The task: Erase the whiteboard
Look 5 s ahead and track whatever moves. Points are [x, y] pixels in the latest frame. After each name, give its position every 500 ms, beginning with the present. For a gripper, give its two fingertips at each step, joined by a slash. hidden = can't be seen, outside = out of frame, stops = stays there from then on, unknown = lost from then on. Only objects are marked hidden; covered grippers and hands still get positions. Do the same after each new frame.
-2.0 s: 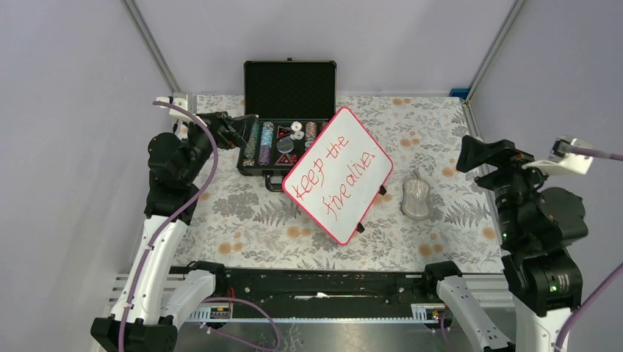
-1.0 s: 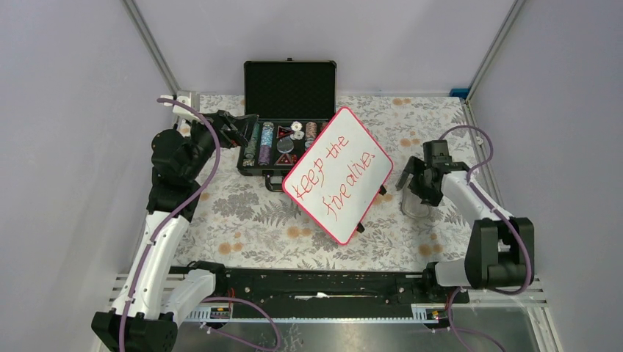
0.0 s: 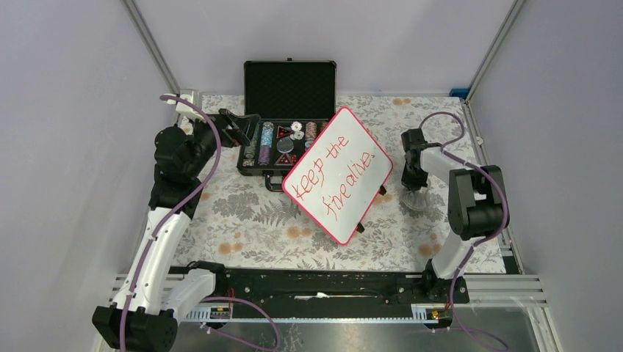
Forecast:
grey sponge pad: [415, 193] [406, 191] [396, 183] [389, 165] [365, 137] [355, 127] [347, 137] [335, 158] [352, 136] [349, 137] [344, 142]
robot's left gripper: [232, 113]/[257, 114] [258, 116]/[277, 115] [303, 133]/[315, 128] [314, 142]/[320, 139] [315, 143]/[317, 142] [319, 143]/[319, 143] [322, 144]/[322, 144] [324, 144]/[324, 144] stops
robot's right gripper: [412, 189]/[412, 189] [404, 185]/[404, 185] [388, 187]/[388, 187] [384, 161]/[384, 161] [360, 131]/[360, 131] [350, 122]/[350, 122] [341, 132]/[341, 132] [327, 156]/[327, 156] [350, 130]/[350, 130] [334, 141]/[334, 141] [338, 140]/[338, 140]

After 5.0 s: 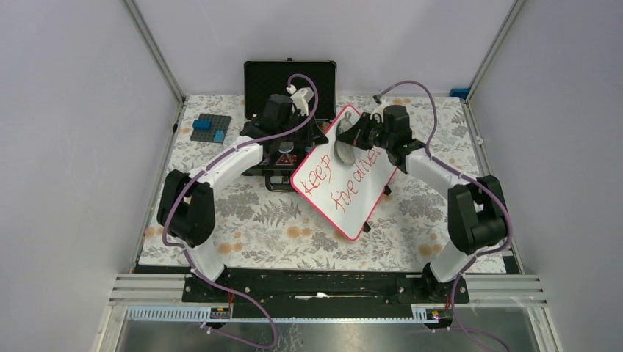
grey sponge pad: [344, 142] [357, 133] [359, 136] [362, 138] [346, 147] [351, 152] [353, 154] [353, 156] [347, 158] [328, 170] [333, 172]
robot's left gripper: [327, 141]/[328, 141] [327, 140]/[328, 140] [327, 142]/[328, 142] [328, 140]/[328, 140] [328, 141]/[328, 141] [326, 155]/[334, 155] [316, 149]/[328, 145] [326, 133]/[334, 131] [330, 136]/[330, 136] stops
robot's right gripper: [340, 137]/[340, 137] [351, 129]/[351, 129] [340, 152]/[340, 152] [359, 132]/[359, 132] [344, 139]/[344, 139] [349, 148]/[349, 148] [348, 149]/[348, 149] [348, 150]/[348, 150] [344, 150]/[344, 150] [317, 174]/[317, 174] [334, 159]/[334, 159]

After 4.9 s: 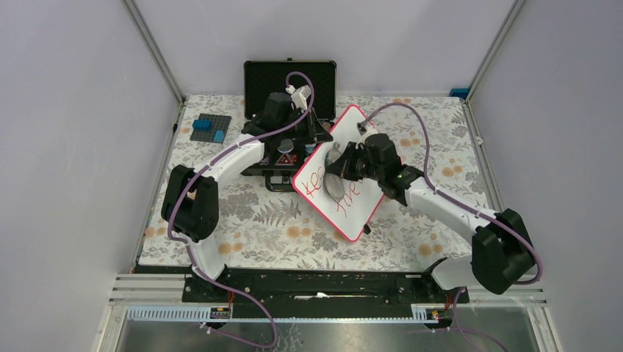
grey sponge pad: [333, 175] [335, 160] [321, 177] [320, 177] [320, 177] [327, 179] [329, 185] [346, 182] [313, 190] [325, 203] [312, 194]
robot's right gripper: [329, 168]/[329, 168] [330, 154]/[330, 154] [312, 172]/[312, 172] [332, 157]/[332, 157] [311, 172]/[311, 172] [332, 165]/[332, 165] [319, 183]/[319, 183] [342, 177]/[342, 177] [303, 188]/[303, 188] [316, 198]/[316, 198] [309, 193]/[309, 193]

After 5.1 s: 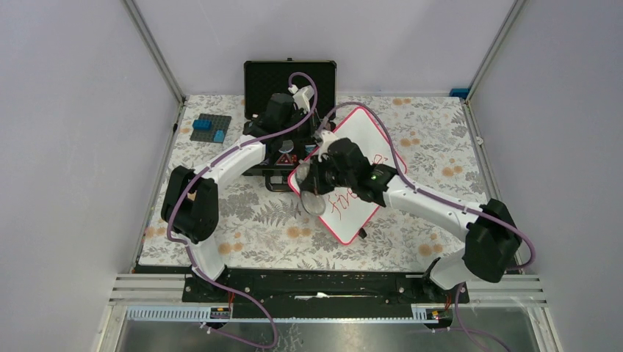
grey sponge pad: [310, 192] [321, 201] [327, 206] [320, 201] [315, 201] [307, 197] [315, 203] [316, 202] [320, 199] [340, 208] [331, 192]
robot's right gripper: [302, 185]/[302, 185] [297, 176]/[297, 176] [322, 205]/[322, 205] [296, 184]/[296, 184] [318, 206]/[318, 206] [292, 186]/[292, 186] [311, 204]/[311, 204] [308, 201]/[308, 201] [301, 187]/[301, 187] [340, 212]/[340, 212] [316, 175]/[316, 175]

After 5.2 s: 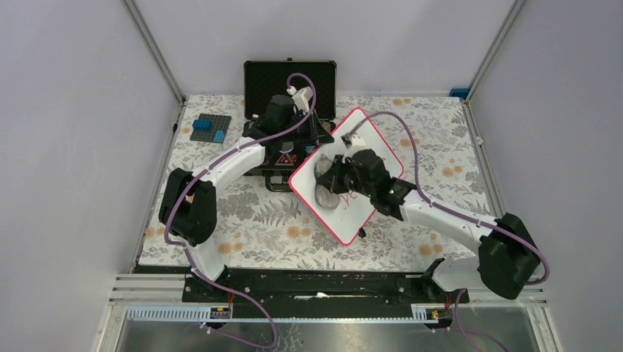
grey sponge pad: [326, 184] [346, 213] [348, 221] [344, 223] [329, 209] [351, 218] [332, 186] [348, 199] [348, 194] [353, 187] [356, 186]
robot's right gripper: [320, 179]/[320, 179] [342, 208]/[342, 208] [320, 189]/[320, 189] [344, 224]/[344, 224] [314, 194]/[314, 194] [348, 214]/[348, 214] [325, 177]/[325, 177] [343, 194]/[343, 194] [350, 199]/[350, 199] [349, 171]/[349, 171] [360, 195]/[360, 195]

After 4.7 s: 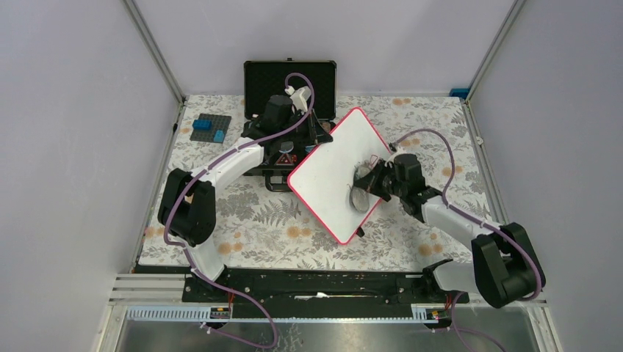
grey sponge pad: [361, 189] [352, 185] [345, 182] [355, 189] [353, 170] [365, 182] [355, 166] [355, 164] [353, 158] [379, 178] [375, 162]
robot's right gripper: [357, 185]/[357, 185] [347, 186]/[347, 186] [342, 177]/[342, 177] [353, 185]/[353, 185] [343, 160]/[343, 160] [367, 185]/[367, 185] [342, 143]/[342, 143] [375, 183]/[375, 183] [349, 150]/[349, 150] [377, 172]/[377, 172] [362, 163]/[362, 163]

